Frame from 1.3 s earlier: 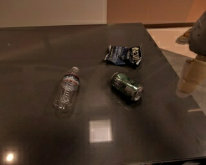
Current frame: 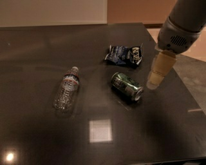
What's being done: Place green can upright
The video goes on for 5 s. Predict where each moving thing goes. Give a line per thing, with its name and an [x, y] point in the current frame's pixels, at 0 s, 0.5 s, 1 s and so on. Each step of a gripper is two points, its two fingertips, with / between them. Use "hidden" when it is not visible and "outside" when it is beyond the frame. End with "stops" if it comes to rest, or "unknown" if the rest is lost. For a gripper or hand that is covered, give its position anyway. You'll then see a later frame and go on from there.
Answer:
green can: [127, 86] [127, 86] [127, 86] [127, 86] [128, 86] [128, 86] [129, 83] [128, 78] [127, 72] [126, 67] [128, 66]
robot gripper: [151, 87]/[157, 47] [134, 85]/[150, 50] [119, 83]/[147, 58] [113, 88]/[143, 65] [113, 90]/[139, 71] [116, 90]/[134, 76] [117, 87]/[131, 75] [117, 80]/[129, 69] [116, 75]/[127, 63] [116, 71]/[125, 59] [118, 70]/[126, 56]

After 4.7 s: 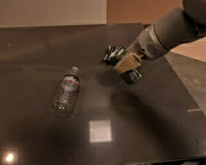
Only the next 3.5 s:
green can: [126, 66] [129, 67] [131, 70] [131, 72] [130, 74] [129, 76] [129, 77] [129, 79]
robot gripper: [116, 70]/[125, 57] [120, 71]/[126, 56] [122, 73]/[128, 58] [124, 75]/[129, 61] [124, 76]/[129, 63] [124, 78]/[129, 65] [124, 79]/[130, 66] [127, 90]/[134, 61]

